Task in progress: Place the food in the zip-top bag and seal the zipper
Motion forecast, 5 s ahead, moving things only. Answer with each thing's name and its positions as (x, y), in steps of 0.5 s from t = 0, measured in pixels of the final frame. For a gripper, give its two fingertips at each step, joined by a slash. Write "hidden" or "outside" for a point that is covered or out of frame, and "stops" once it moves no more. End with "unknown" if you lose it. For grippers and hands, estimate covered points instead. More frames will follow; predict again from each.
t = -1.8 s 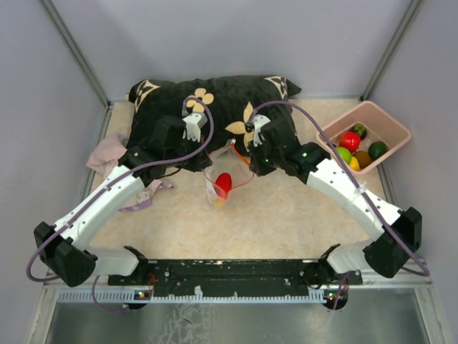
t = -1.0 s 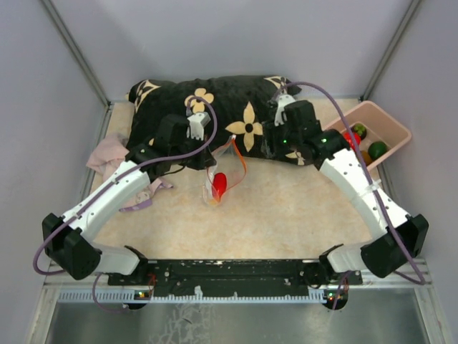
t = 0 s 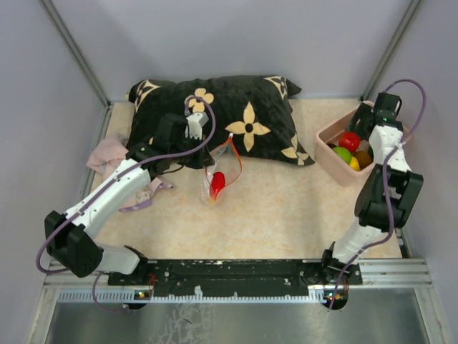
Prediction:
red apple: (349, 141) (350, 143) (350, 143) (352, 139) (352, 129) (342, 117) (293, 124) (236, 140) (222, 162) (219, 163) (222, 169)
red and yellow mango: (217, 187) (216, 187) (216, 187) (216, 187) (216, 187) (215, 187) (214, 187) (213, 187) (212, 188) (212, 188) (204, 187)
robot's right gripper: (350, 130)/(367, 139) (344, 138)/(361, 146) (342, 139)/(358, 146) (345, 136)/(361, 142) (351, 126)/(368, 134) (333, 110)/(352, 115) (284, 124)/(301, 120) (229, 149)/(239, 135) (216, 170)/(222, 156) (213, 169)/(218, 155) (217, 176)/(224, 164)

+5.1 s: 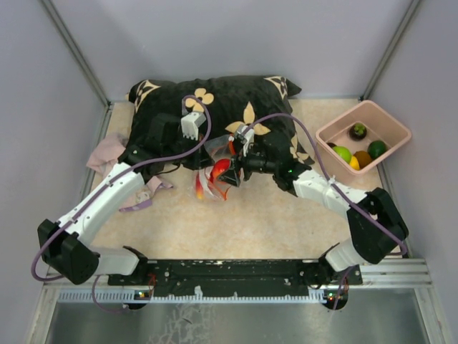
clear zip-top bag with orange zipper: (213, 171) (215, 174) (216, 177) (217, 181) (220, 184) (226, 187) (226, 188) (225, 188) (230, 178) (234, 170) (235, 172)
red apple: (223, 170) (223, 164) (224, 158) (223, 158) (224, 171) (229, 189) (230, 192) (228, 193) (235, 185) (240, 179) (236, 187)
red and yellow mango: (202, 186) (204, 187) (207, 189) (209, 192) (214, 196) (219, 202) (215, 205) (213, 206) (230, 194) (247, 183) (245, 183)
robot's left gripper: (214, 163)/(214, 163) (220, 165)/(220, 165) (225, 170)/(225, 170) (227, 170)/(227, 170) (229, 168)/(229, 168) (237, 174)/(237, 174) (229, 179)/(229, 179) (228, 180)/(228, 180) (228, 178)/(228, 178) (226, 174)/(226, 174) (228, 177)/(228, 177)
robot's right gripper: (217, 177)/(225, 165) (217, 171)/(228, 162) (214, 157)/(226, 156) (208, 157)/(220, 160) (211, 161)/(225, 161) (218, 165)/(237, 163) (225, 167)/(243, 159) (241, 177)/(254, 171) (248, 185)/(249, 185) (247, 165)/(247, 165) (252, 160)/(253, 159)

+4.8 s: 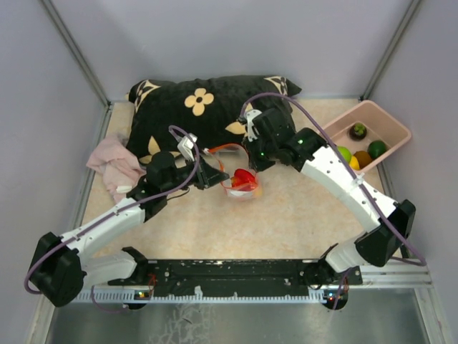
clear zip-top bag with orange zipper: (235, 171) (234, 172) (231, 169) (225, 167) (221, 168) (219, 168) stops
red apple: (239, 186) (230, 189) (221, 186) (212, 181) (209, 182) stops
red and yellow mango: (248, 182) (239, 183) (233, 182) (225, 180) stops
robot's left gripper: (229, 175)/(229, 175) (222, 174)/(222, 174) (220, 173)/(220, 173) (221, 164)/(221, 164) (215, 164)/(215, 164) stops
robot's right gripper: (250, 165)/(250, 165) (260, 158)/(260, 158) (250, 162)/(251, 162) (245, 160)/(254, 154) (291, 134)/(306, 131) (347, 123)/(363, 127) (355, 127)/(372, 133) (351, 132)/(368, 135) (351, 128)/(367, 130) stops

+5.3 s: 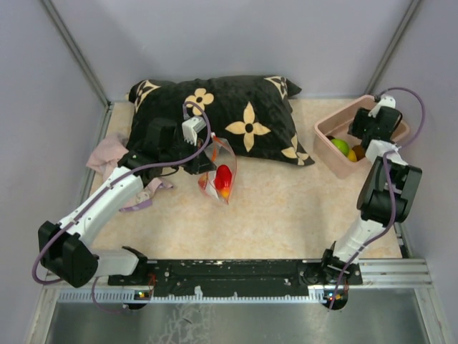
red apple: (208, 183) (210, 183) (215, 181) (215, 181) (215, 181) (215, 182) (217, 184) (217, 184) stops
dark mangosteen with green cap: (357, 128) (358, 123) (320, 114) (274, 124) (231, 155) (228, 170) (222, 159) (216, 158) (212, 160) (207, 167) (204, 169)
robot's right gripper: (352, 126)/(367, 130) (353, 119)/(368, 125) (315, 112)/(330, 114) (265, 126)/(276, 119) (231, 161)/(235, 148) (228, 175)/(231, 163) (218, 163)/(225, 153) (212, 162)/(221, 154) (212, 162)/(221, 154) (207, 163)/(220, 152) (217, 157)/(233, 144)

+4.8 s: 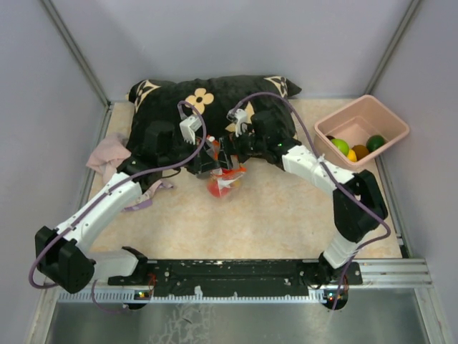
clear zip-top bag with orange zipper: (220, 171) (223, 170) (225, 170) (227, 166) (229, 163) (223, 168) (220, 171) (219, 172) (219, 169) stops
red apple: (218, 187) (219, 187) (220, 188) (223, 184) (225, 180) (215, 185) (210, 187) (209, 187) (209, 184) stops
dark mangosteen with green cap: (203, 171) (204, 166) (206, 161) (213, 161) (220, 161) (212, 167) (208, 171) (207, 171) (206, 168) stops
red and yellow mango: (230, 178) (231, 178) (233, 178) (237, 176) (241, 173) (231, 180) (226, 182) (226, 182) (226, 178) stops
robot's left gripper: (220, 165)/(220, 165) (218, 165)/(218, 165) (217, 165)/(217, 165) (210, 163)/(210, 163) (206, 161)/(206, 161) (208, 163)/(208, 163) (206, 162)/(206, 162) (205, 158)/(205, 158) (206, 153)/(206, 153) stops
robot's right gripper: (213, 164)/(228, 153) (230, 151)/(247, 139) (236, 164)/(241, 160) (246, 138)/(246, 137) (249, 138)/(250, 138) (247, 141)/(260, 134) (301, 125)/(323, 126) (316, 125)/(341, 131) (319, 131)/(342, 137) (332, 132)/(354, 141) (327, 141)/(347, 150)

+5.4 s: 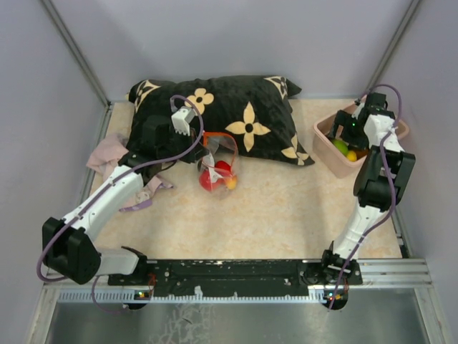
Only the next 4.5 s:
green apple: (339, 148) (339, 144) (341, 134) (339, 139) (338, 148) (338, 149) (340, 153) stops
robot's right gripper: (327, 141)/(346, 149) (330, 137)/(345, 144) (335, 124)/(350, 131) (331, 131)/(347, 140) (328, 138)/(348, 147) (326, 141)/(346, 148) (328, 148)/(341, 153) (334, 134)/(349, 140) (331, 142)/(352, 151) (328, 149)/(347, 158)

